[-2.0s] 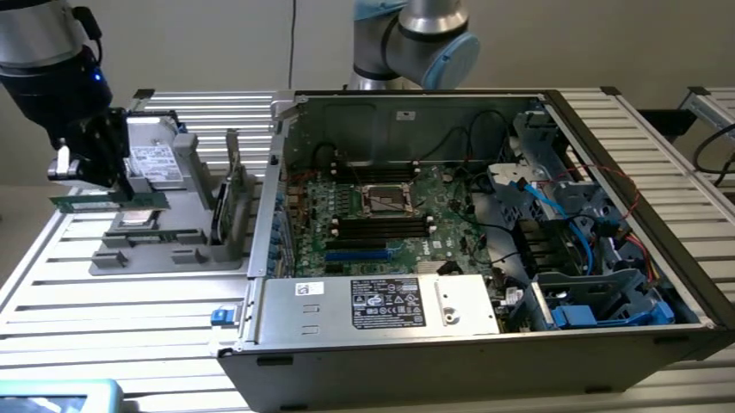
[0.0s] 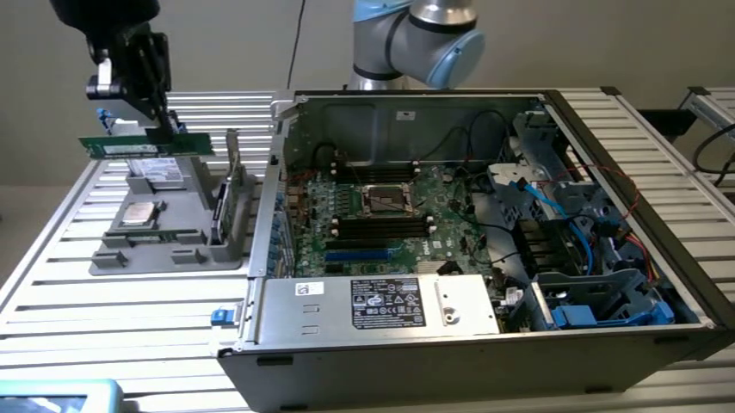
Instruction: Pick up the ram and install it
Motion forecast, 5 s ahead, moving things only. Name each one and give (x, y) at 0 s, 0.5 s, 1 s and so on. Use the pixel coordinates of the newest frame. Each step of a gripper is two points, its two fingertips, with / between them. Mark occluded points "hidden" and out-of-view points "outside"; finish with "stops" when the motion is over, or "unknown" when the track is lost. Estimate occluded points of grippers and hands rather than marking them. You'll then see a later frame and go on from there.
green RAM stick: (147, 146) (166, 140) (187, 137) (209, 136) (231, 135) (252, 134) (273, 134) (294, 134) (315, 133) (337, 133) (358, 133)
gripper: (165, 141)/(164, 142) (184, 135)/(184, 136) (205, 132)/(205, 133) (227, 131)/(227, 133) (249, 131)/(248, 132) (270, 131)/(270, 132) (292, 130)/(292, 131) (313, 130)/(313, 131) (334, 129)/(334, 130) (355, 129)/(355, 130) (376, 129)/(376, 130)

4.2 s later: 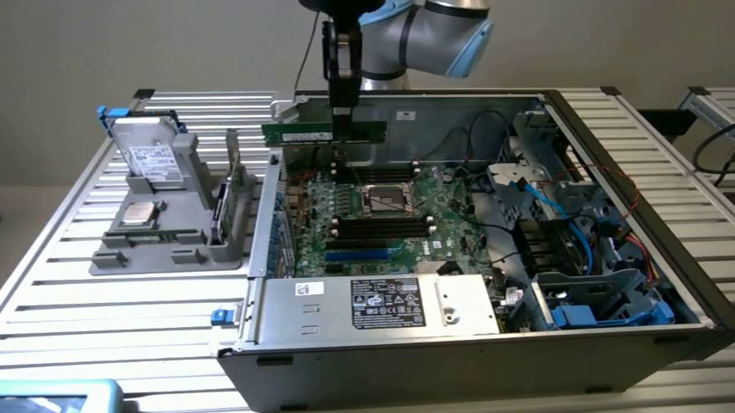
green RAM stick: (324, 133) (345, 133) (363, 132) (374, 131) (380, 129) (381, 127) (381, 124) (381, 123) (381, 126) stops
gripper: (342, 129)/(343, 130) (363, 129)/(364, 130) (384, 129)/(384, 130) (395, 127)/(396, 128) (398, 125)/(398, 126) (397, 121)/(397, 122) (397, 119)/(397, 120) (397, 119)/(397, 120) (397, 122)/(397, 123) (396, 126)/(397, 127) (396, 129)/(396, 130)

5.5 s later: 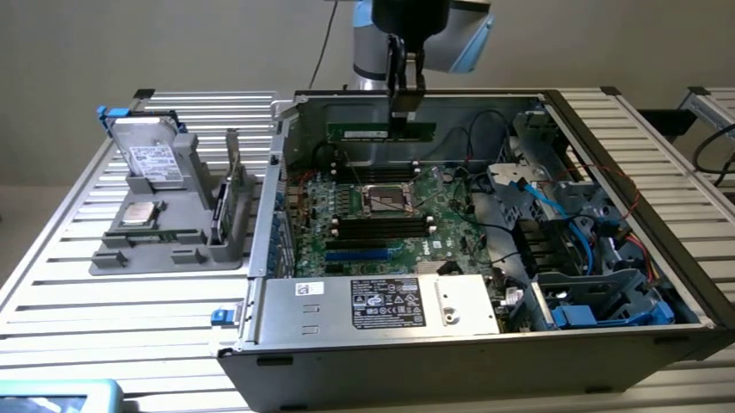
green RAM stick: (381, 133) (383, 136) (384, 139) (385, 142) (386, 145) (386, 150) (386, 155) (386, 159) (386, 165) (387, 170) (387, 175)
gripper: (396, 128)/(396, 129) (397, 128)/(397, 130) (400, 132)/(401, 133) (401, 137)/(401, 138) (401, 141)/(401, 142) (401, 146)/(401, 147) (401, 150)/(401, 151) (401, 155)/(401, 156) (400, 161)/(401, 162) (401, 167)/(402, 168) (401, 172)/(402, 173)

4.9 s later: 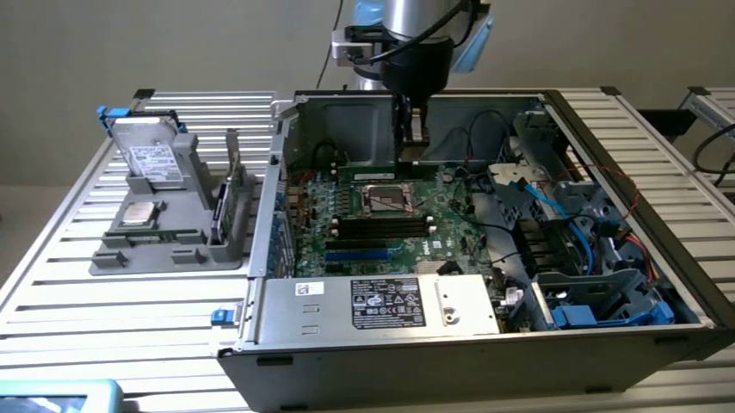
green RAM stick: (387, 174) (387, 178) (387, 181) (387, 184) (387, 186) (388, 190) (388, 196) (388, 200) (388, 203) stops
gripper: (402, 171)/(402, 172) (401, 174)/(401, 175) (401, 177)/(401, 178) (401, 181)/(401, 182) (400, 183)/(401, 184) (401, 188)/(402, 189) (401, 193)/(402, 194) (401, 197)/(401, 198) (400, 202)/(400, 203) stops

